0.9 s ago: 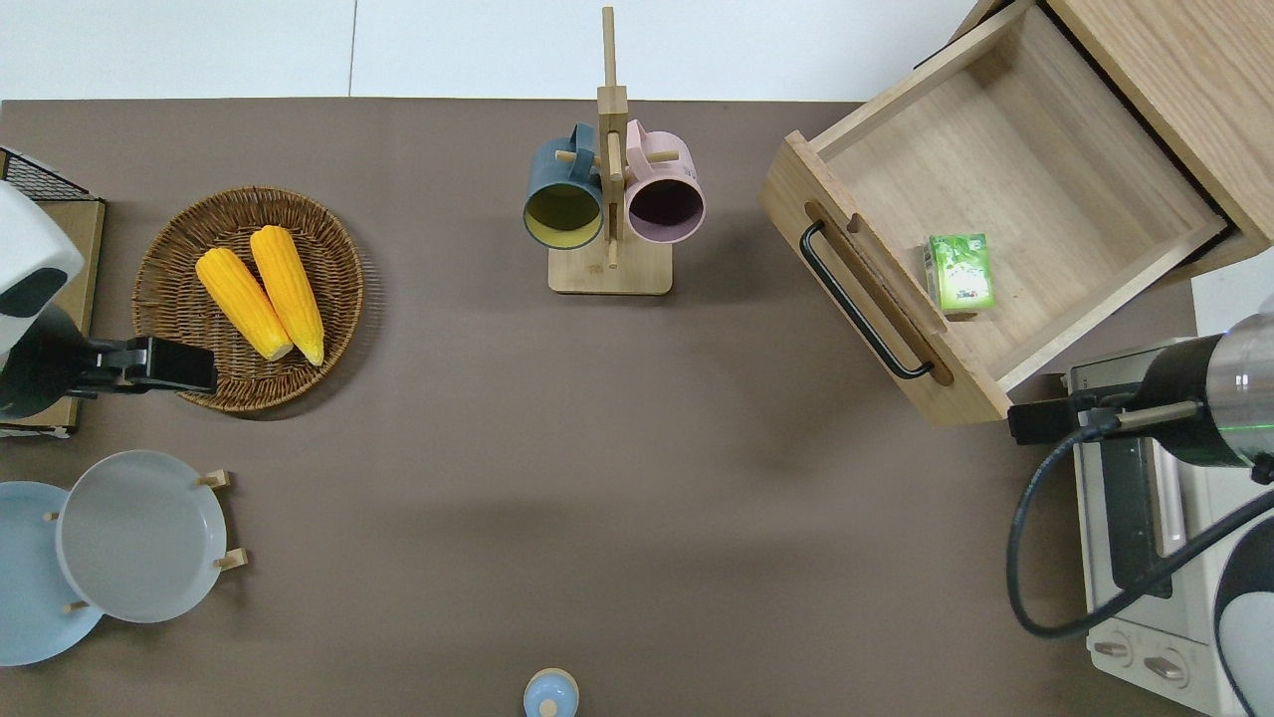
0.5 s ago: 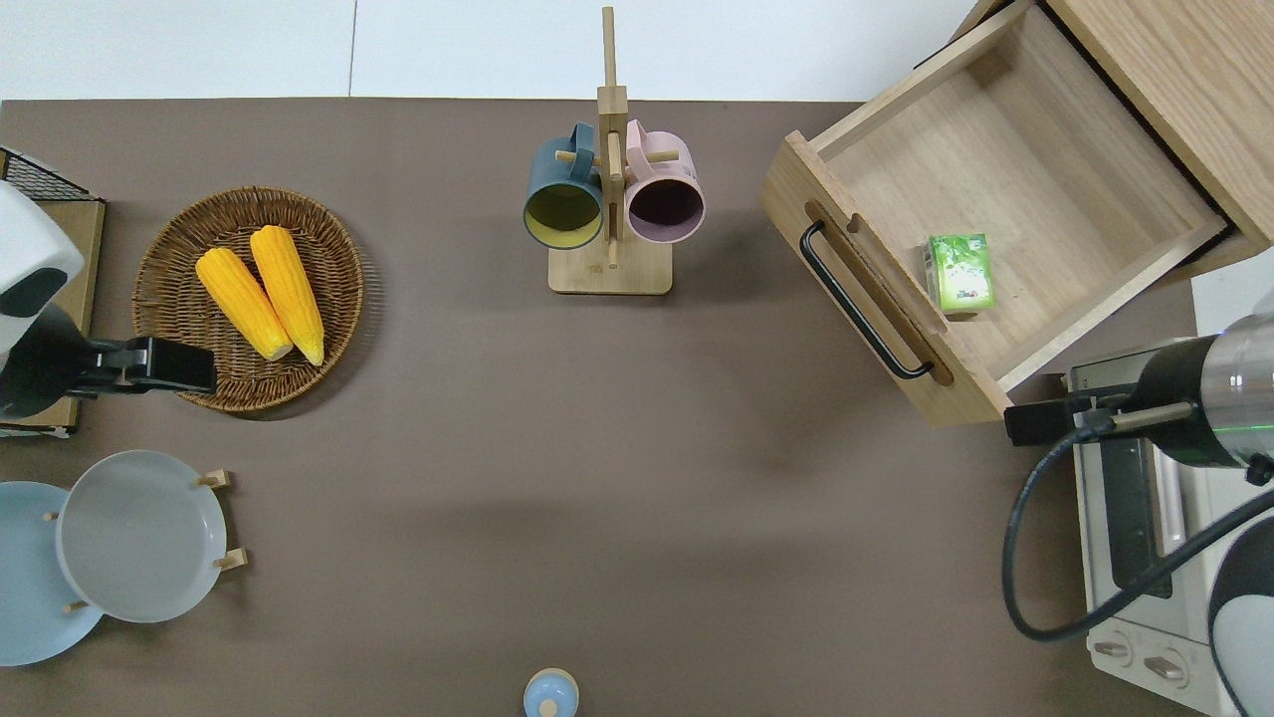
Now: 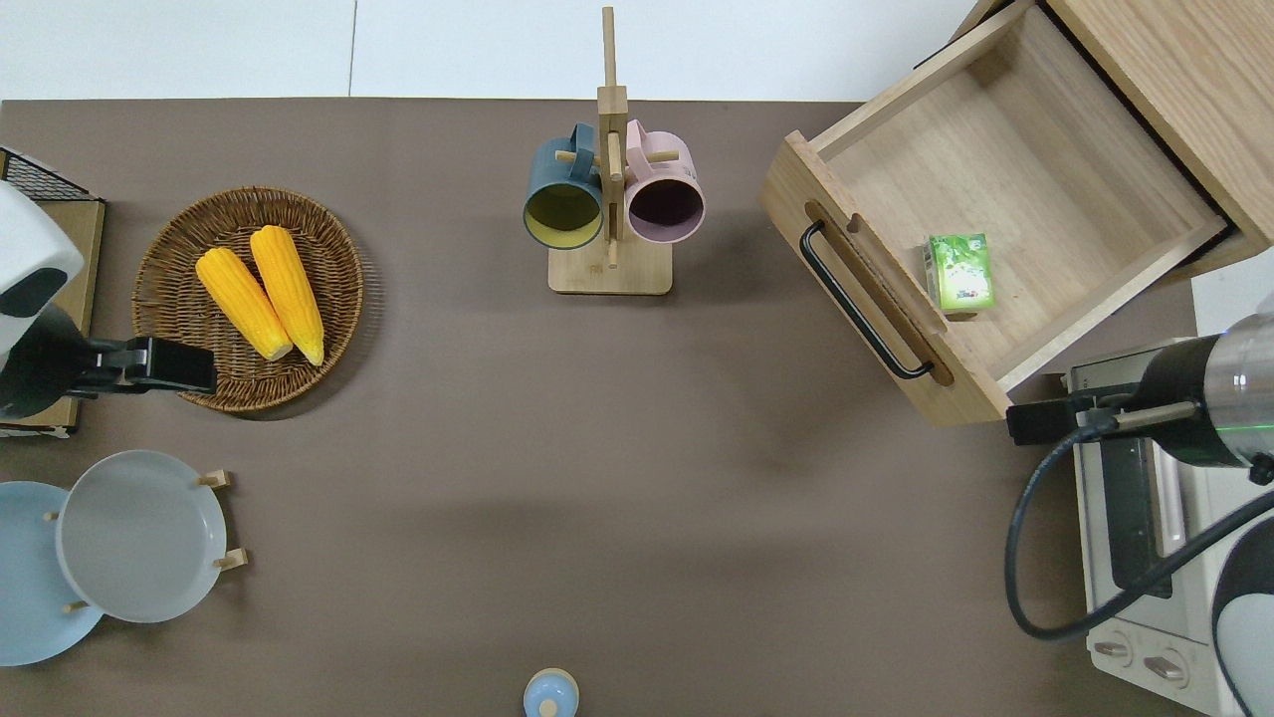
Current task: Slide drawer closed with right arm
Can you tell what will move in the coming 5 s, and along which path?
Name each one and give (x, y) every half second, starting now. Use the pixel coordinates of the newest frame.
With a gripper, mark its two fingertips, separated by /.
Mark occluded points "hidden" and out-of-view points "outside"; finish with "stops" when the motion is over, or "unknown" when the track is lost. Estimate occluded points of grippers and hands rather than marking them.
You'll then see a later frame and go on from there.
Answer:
wooden drawer with black handle: (995, 211) (995, 211) (995, 211) (995, 211) (995, 211) (995, 211) (995, 211) (995, 211) (1016, 195) (1059, 164) (1106, 132)
right gripper: (1007, 412)/(1011, 438) (1000, 431)/(1004, 455) (916, 450)/(913, 473) (826, 469)/(817, 491) (800, 433)/(787, 452) (814, 387)/(801, 405) (840, 339)/(830, 357) (854, 303)/(847, 321) (878, 271)/(873, 289) (918, 240)/(914, 258) (965, 208)/(961, 226)

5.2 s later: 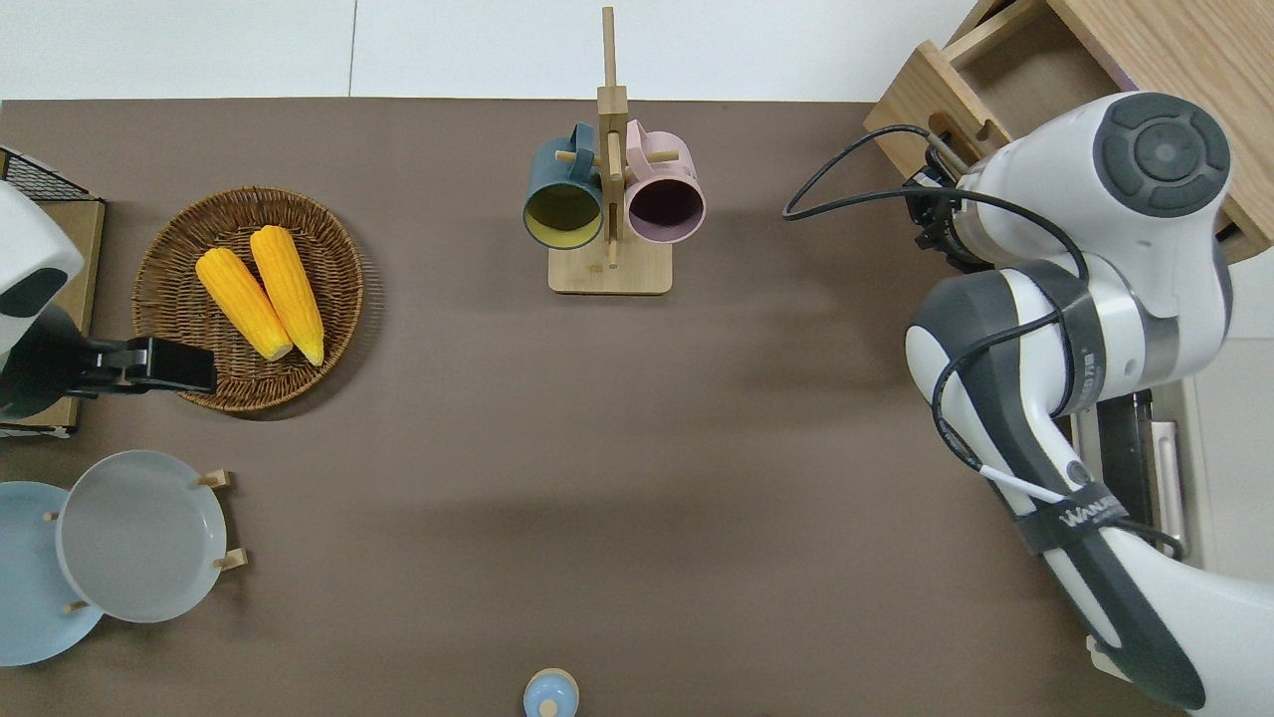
wooden drawer with black handle: (1125, 120) (1168, 90) (1207, 62) stops
right gripper: (983, 195)/(979, 213) (1026, 167)/(1024, 185) (1073, 146)/(1072, 164) (1079, 143)/(1079, 161) (1068, 146)/(1068, 164) (1051, 189)/(1052, 208) (1030, 258)/(1032, 280) (1009, 327)/(1013, 352) (1009, 360)/(1013, 385) (1013, 383)/(1017, 409) (1017, 407)/(1021, 433)

